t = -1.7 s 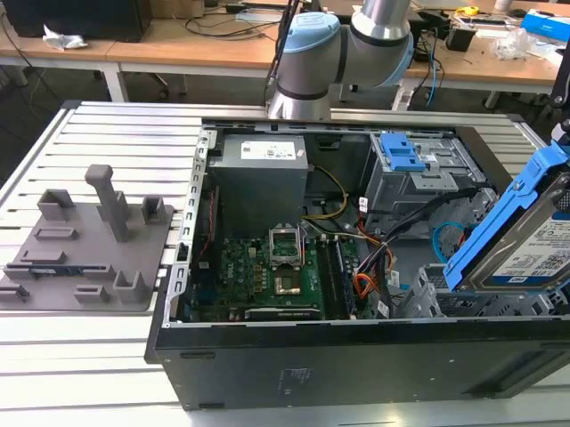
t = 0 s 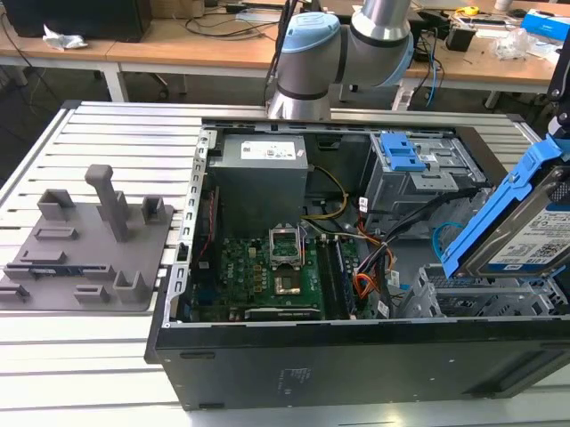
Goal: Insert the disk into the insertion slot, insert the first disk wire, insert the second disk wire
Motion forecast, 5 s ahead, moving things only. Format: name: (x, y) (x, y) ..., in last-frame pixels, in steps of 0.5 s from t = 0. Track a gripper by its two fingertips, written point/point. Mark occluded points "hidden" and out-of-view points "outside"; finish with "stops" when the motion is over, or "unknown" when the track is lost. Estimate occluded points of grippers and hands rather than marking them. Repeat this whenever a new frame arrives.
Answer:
hard disk in blue caddy: (545, 213) (548, 214) (552, 215) (553, 215) (550, 214) (546, 213) (541, 211) (535, 210) (531, 211) (529, 213) (525, 218)
gripper: (542, 169)/(561, 195) (542, 169)/(561, 195) (548, 171)/(568, 197) (548, 171)/(568, 197) (547, 171)/(567, 197) (540, 169)/(560, 195) (535, 168)/(553, 193) (529, 167)/(546, 192) (524, 169)/(541, 193) (522, 172)/(539, 196) (518, 177)/(534, 201)

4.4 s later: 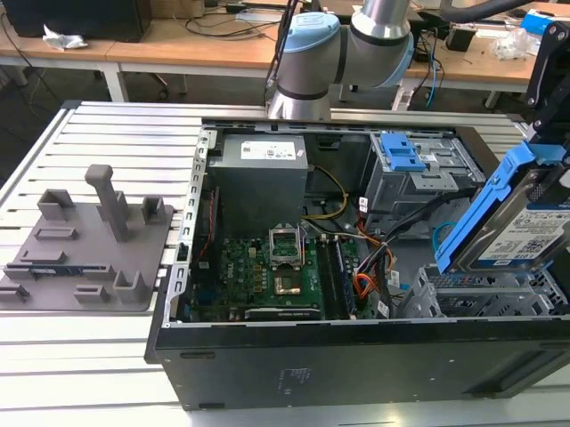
hard disk in blue caddy: (530, 213) (526, 217) (524, 220) (522, 222) (521, 223) (520, 224) (519, 225) (518, 226) (516, 229) (514, 232) (512, 236)
gripper: (522, 171)/(539, 196) (519, 176)/(535, 200) (515, 180)/(531, 204) (515, 181)/(531, 205) (513, 181)/(529, 205) (511, 183)/(527, 207) (509, 185)/(525, 208) (509, 186)/(524, 210) (508, 189)/(522, 212) (504, 193)/(519, 217) (501, 198)/(515, 221)

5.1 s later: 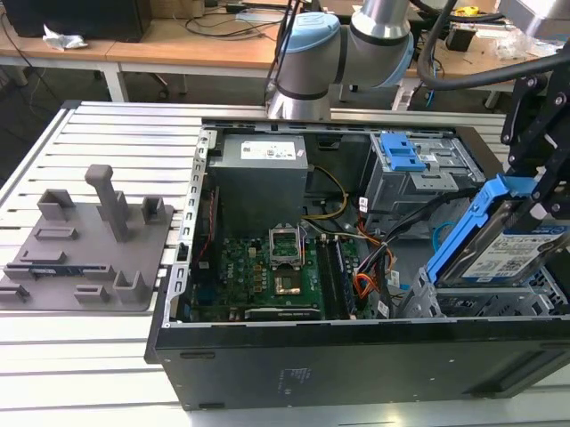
hard disk in blue caddy: (511, 237) (507, 243) (502, 250) (485, 271) (461, 298) stops
gripper: (500, 199)/(514, 223) (493, 208)/(506, 232) (487, 217)/(499, 241) (483, 213)/(502, 248) (481, 204)/(508, 254) (481, 204)/(508, 254) (481, 204)/(508, 254) (481, 204)/(508, 255) (489, 206)/(515, 256) (494, 215)/(520, 265) (488, 210)/(516, 254)

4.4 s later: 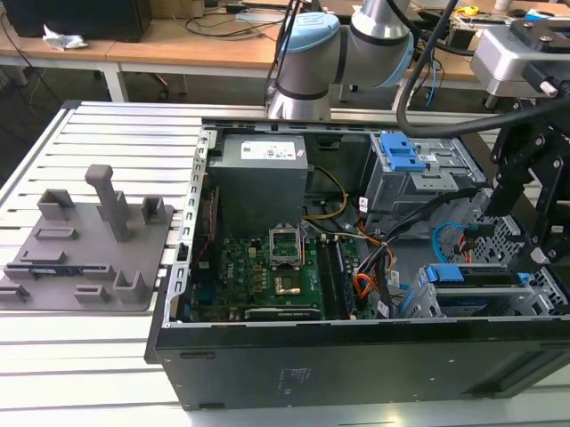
gripper: (493, 213)/(519, 263) (491, 214)/(520, 260) (477, 191)/(502, 230) (493, 205)/(526, 240) (501, 205)/(533, 238) (500, 206)/(526, 234) (498, 210)/(516, 230) (496, 212)/(512, 231) (486, 205)/(499, 224) (481, 202)/(495, 219) (482, 209)/(496, 226)

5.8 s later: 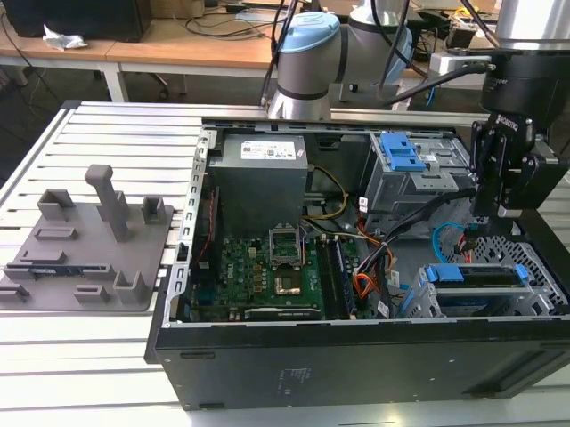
gripper: (480, 214)/(494, 231) (480, 217)/(494, 234) (478, 216)/(492, 232) (477, 218)/(490, 234) (477, 220)/(485, 229) (477, 220)/(485, 228) (478, 221)/(486, 229) (477, 221)/(485, 229) (480, 225)/(482, 227) stops

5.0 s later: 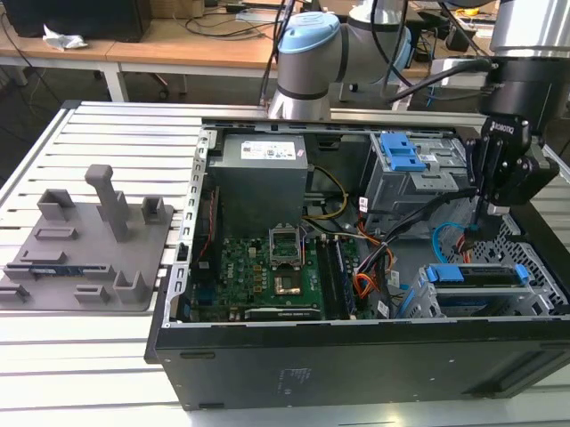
gripper: (481, 227)/(484, 229) (482, 233)/(485, 235) (479, 232)/(482, 235) (480, 233)/(483, 236) (488, 235)/(491, 238) (482, 228)/(485, 231) (479, 225)/(482, 229) (479, 225)/(482, 229) (479, 224)/(481, 228) (479, 225)/(481, 229) (483, 230)/(486, 234)

